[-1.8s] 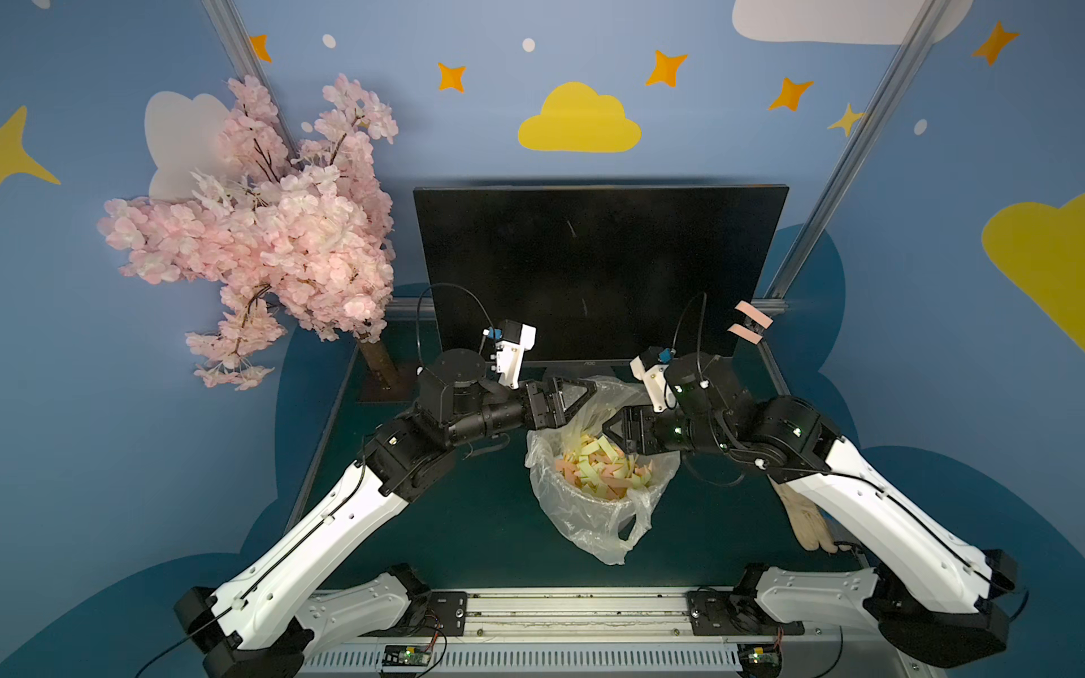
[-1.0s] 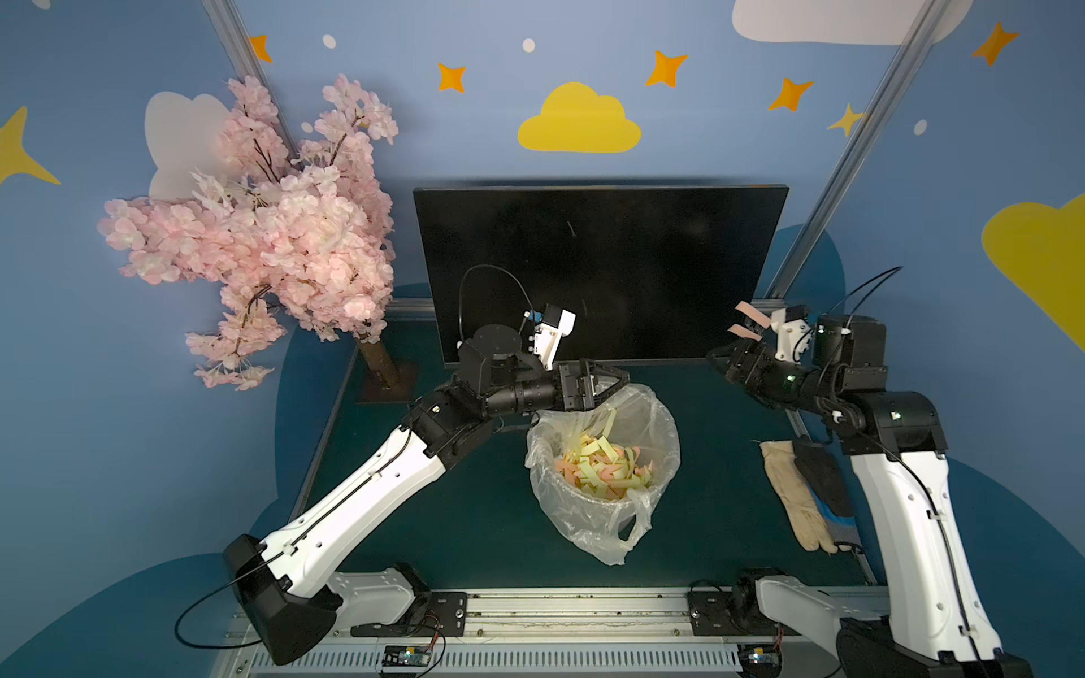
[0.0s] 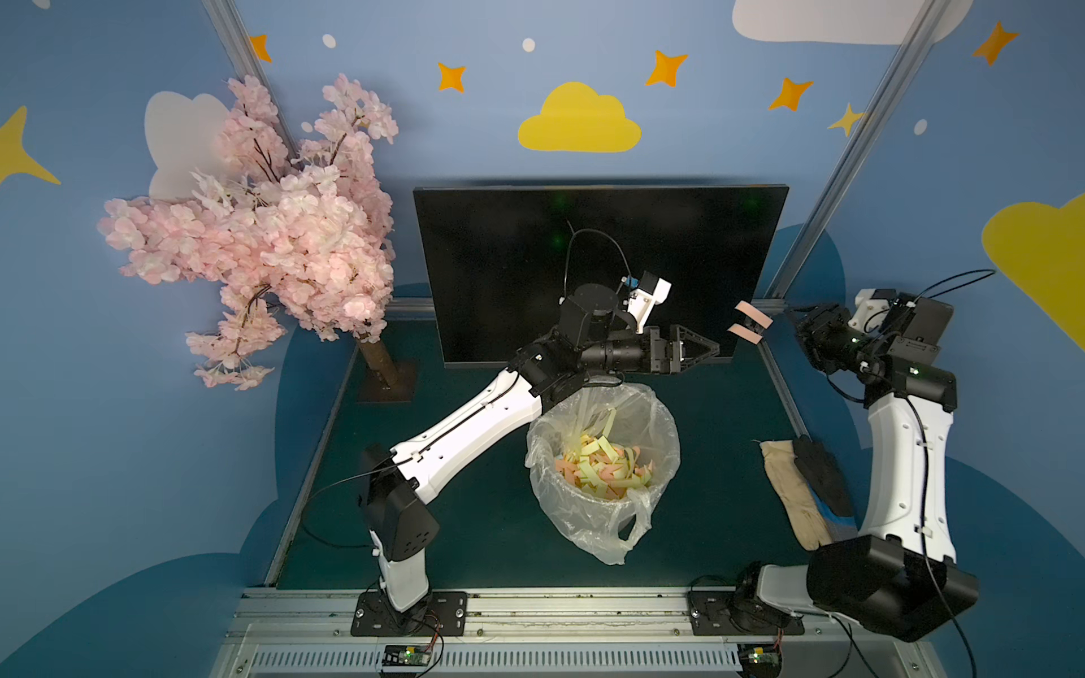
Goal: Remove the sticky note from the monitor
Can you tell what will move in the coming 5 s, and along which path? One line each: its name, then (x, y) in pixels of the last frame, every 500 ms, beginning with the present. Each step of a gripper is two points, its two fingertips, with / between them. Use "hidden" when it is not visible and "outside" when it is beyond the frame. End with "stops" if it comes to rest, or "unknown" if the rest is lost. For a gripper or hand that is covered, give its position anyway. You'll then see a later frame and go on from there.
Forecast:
pink sticky note: (754, 314) (754, 314) (754, 314) (754, 315) (740, 325) (682, 364) hidden hidden hidden hidden hidden
left gripper: (721, 346)/(721, 351) (724, 345)/(724, 350) (726, 344)/(726, 349) (723, 347)/(723, 352) (698, 358)/(698, 363) (638, 368)/(638, 373) (595, 369)/(595, 374) (587, 372)/(587, 377) stops
right gripper: (785, 312)/(793, 332) (765, 308)/(771, 329) (753, 307)/(757, 323) (756, 314)/(757, 320) (747, 327)/(747, 333) (691, 365)/(691, 370) (612, 411)/(614, 416) (583, 416)/(590, 429) (594, 414)/(605, 436) (615, 421)/(626, 452) (624, 421)/(637, 459)

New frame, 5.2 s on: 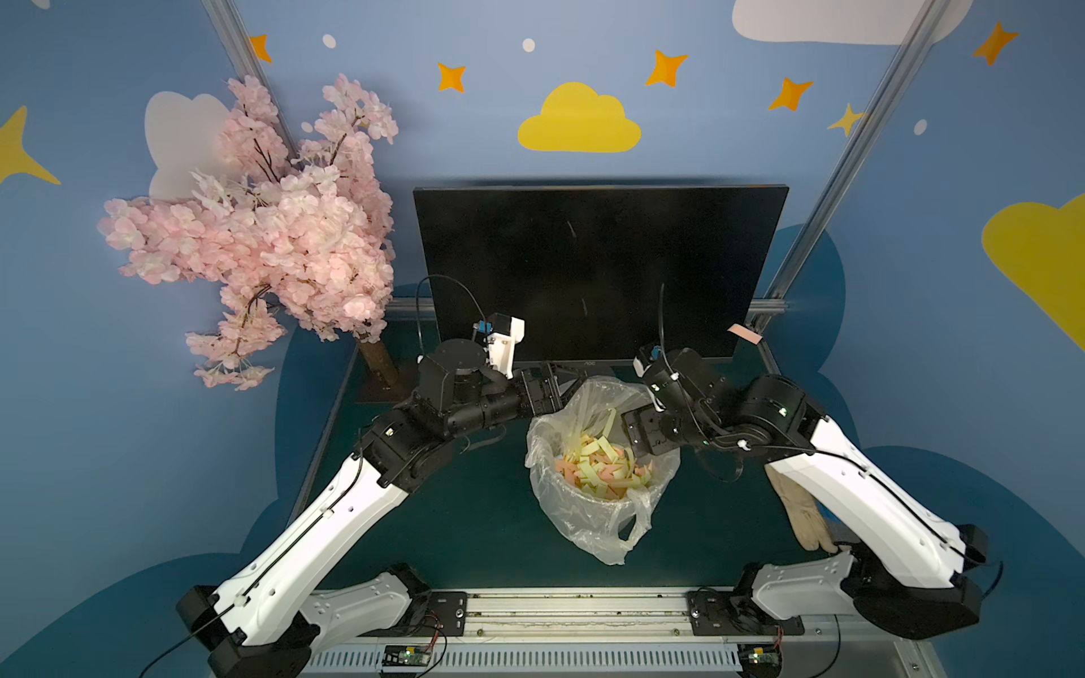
pink sticky note: (744, 334) (744, 334) (744, 334) (744, 334) (744, 334) (744, 334) (744, 334) (743, 334) (746, 334) (729, 346) (639, 381)
left gripper: (587, 373)/(587, 378) (588, 373)/(588, 378) (593, 378)/(593, 383) (641, 385)/(641, 390) (655, 383)/(655, 388) (670, 382)/(670, 387) (673, 381)/(673, 386) (672, 378)/(672, 383) (671, 378)/(671, 383) (656, 383)/(656, 388) (578, 370)/(578, 375)
right gripper: (621, 417)/(634, 456) (595, 429)/(610, 463) (693, 392)/(699, 420) (765, 361)/(773, 378) (761, 349)/(765, 366) (757, 336)/(758, 355) (752, 333)/(751, 348) (750, 335)/(750, 342) (754, 337)/(754, 342) (741, 351)/(741, 356) (654, 378)/(654, 383)

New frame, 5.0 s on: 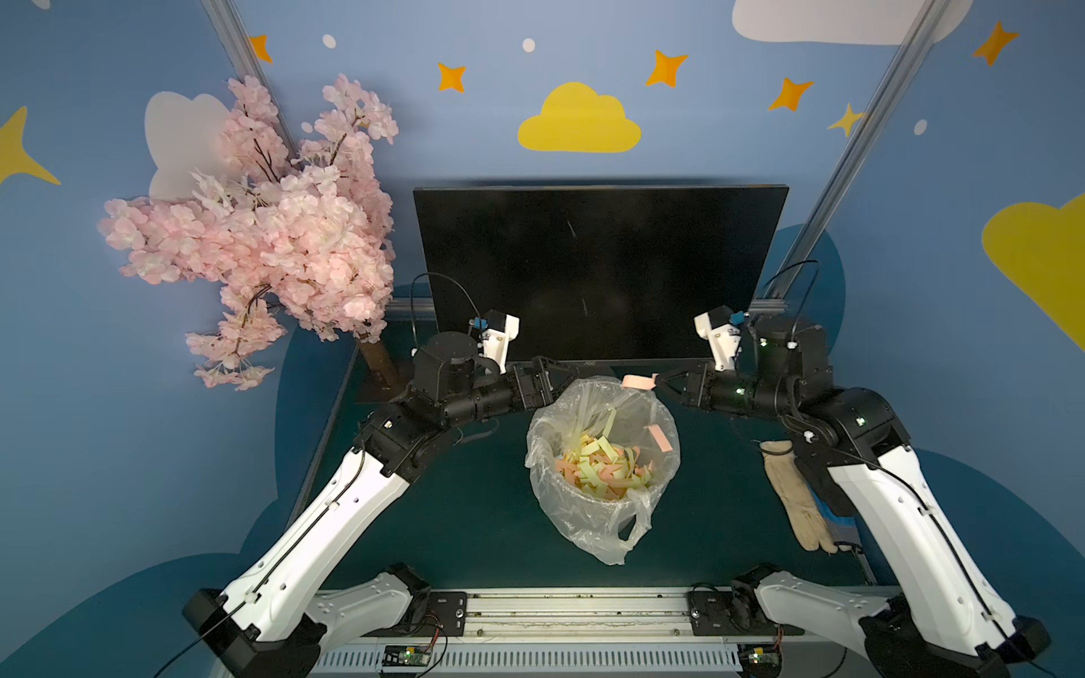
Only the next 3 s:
pink sticky note: (659, 437) (631, 471) stops
pink sticky note: (639, 381) (588, 449) (588, 470) stops
left gripper: (578, 370)/(578, 375) (554, 361)/(554, 366) (551, 361)/(551, 366) (512, 368)/(507, 380) (485, 414)/(485, 425) (476, 424)/(476, 434) (471, 425)/(471, 436)
right gripper: (654, 378)/(654, 383) (580, 424)/(587, 434) (598, 402)/(612, 425) (714, 364)/(714, 392) (729, 403)/(721, 424) (707, 417)/(702, 437) (700, 420)/(695, 441)

